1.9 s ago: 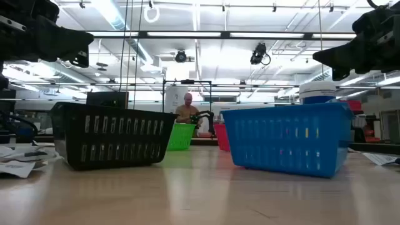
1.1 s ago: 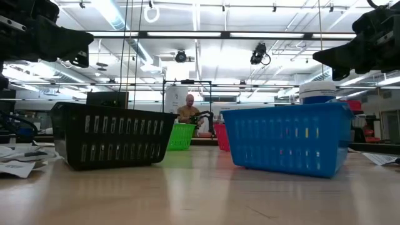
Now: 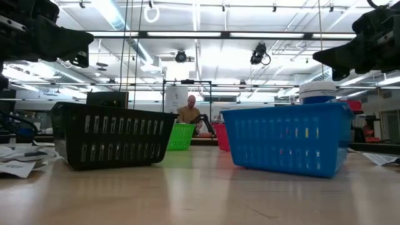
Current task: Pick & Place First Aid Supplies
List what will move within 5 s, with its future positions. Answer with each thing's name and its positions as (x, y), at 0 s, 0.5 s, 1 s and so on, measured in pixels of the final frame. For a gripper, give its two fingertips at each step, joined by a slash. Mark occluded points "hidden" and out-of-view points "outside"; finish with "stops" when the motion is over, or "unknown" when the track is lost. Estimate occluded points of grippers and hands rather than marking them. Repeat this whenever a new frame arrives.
robot's right gripper: (315, 56)/(315, 56) (315, 56)/(315, 56) (315, 56)/(315, 56) (315, 49)/(315, 49) (326, 6)/(325, 7) outside outside outside outside outside outside

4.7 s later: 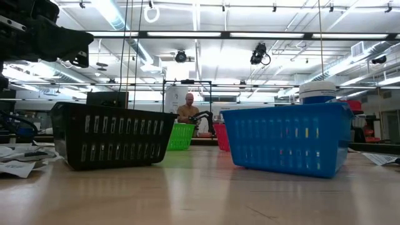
robot's right gripper: outside outside outside outside (288, 13)/(288, 13) (302, 49)/(302, 49) (325, 90)/(325, 90) (327, 98)/(327, 98) (328, 97)/(322, 98) (336, 107)/(321, 106) (352, 127)/(332, 125)

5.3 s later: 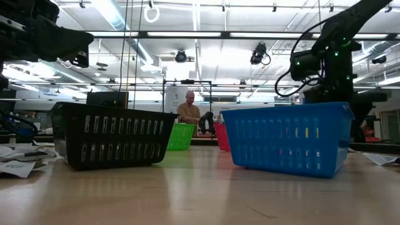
robot's right gripper: (350, 136)/(330, 134) (359, 146)/(338, 143) (356, 148)/(337, 145) (355, 152)/(340, 150) (352, 152)/(343, 151) (349, 152)/(344, 151) (337, 144)/(334, 143) (300, 118)/(298, 117) (271, 101)/(269, 100) (249, 102)/(247, 102) (245, 103)/(245, 104)

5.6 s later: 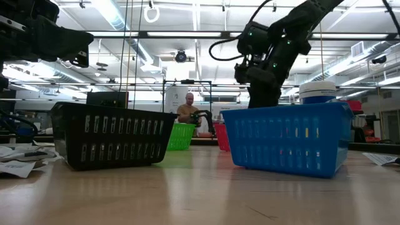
robot's right gripper: (247, 121)/(248, 123) (249, 126)/(250, 127) (250, 125)/(252, 129) (263, 99)/(263, 102) (286, 97)/(286, 100) (308, 100)/(309, 103) (321, 102)/(324, 105) (330, 108)/(337, 112) (319, 118)/(329, 119) (313, 124)/(325, 125) (315, 140)/(328, 140)

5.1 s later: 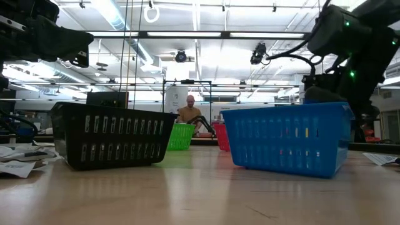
robot's right gripper: (315, 143)/(328, 144) (317, 151)/(330, 152) (321, 154)/(331, 155) (322, 155)/(328, 155) (327, 147)/(332, 148) (328, 133)/(332, 134) (298, 95)/(301, 98) (269, 80)/(271, 83) (268, 90)/(271, 94) (267, 86)/(272, 91) (269, 78)/(274, 80)

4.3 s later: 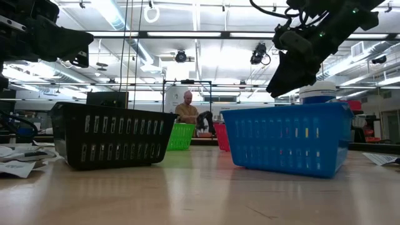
robot's right gripper: (267, 90)/(272, 95) (269, 80)/(274, 82) (271, 80)/(277, 83) (260, 83)/(267, 84) (245, 94)/(254, 95) (246, 108)/(258, 109) (246, 121)/(259, 121) (248, 136)/(261, 135) (246, 143)/(259, 142) stops

